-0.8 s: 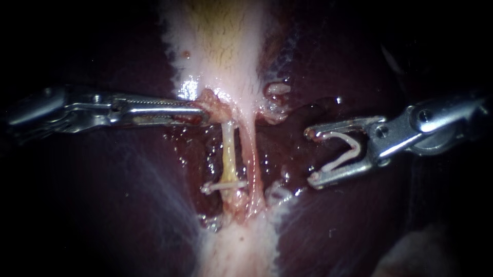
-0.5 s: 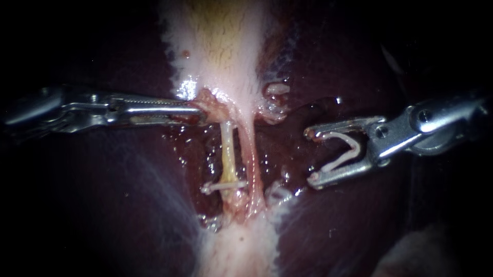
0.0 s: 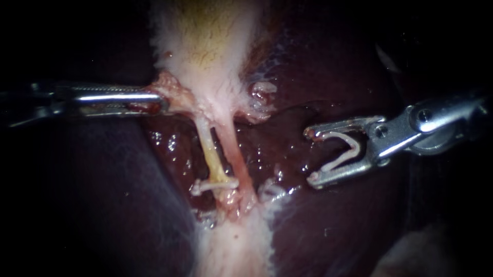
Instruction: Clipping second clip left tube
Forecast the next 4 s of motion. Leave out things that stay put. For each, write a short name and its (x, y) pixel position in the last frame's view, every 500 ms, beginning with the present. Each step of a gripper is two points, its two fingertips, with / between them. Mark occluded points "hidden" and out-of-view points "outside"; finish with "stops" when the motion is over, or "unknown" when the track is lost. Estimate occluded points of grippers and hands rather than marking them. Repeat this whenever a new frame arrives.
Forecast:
white surgical clip: (340, 149) (300, 160) (263, 168) (241, 170) (230, 172) (218, 177) (211, 191) (206, 206) (201, 208)
closed white clip: (215, 185) (214, 185) (213, 185) (213, 185) (212, 184) (211, 184) (207, 192) (202, 202) (200, 207)
yellowish tube: (211, 152) (210, 152) (209, 152) (209, 152) (208, 152) (207, 152) (203, 157) (200, 165) (201, 169)
right gripper: (307, 133)/(310, 182) (269, 143)/(269, 190) (236, 151)/(233, 197) (218, 156)/(213, 198) (208, 157)/(202, 199) (198, 162)/(192, 203) (185, 178)/(183, 220) (175, 193)/(178, 235) (173, 202)/(175, 232)

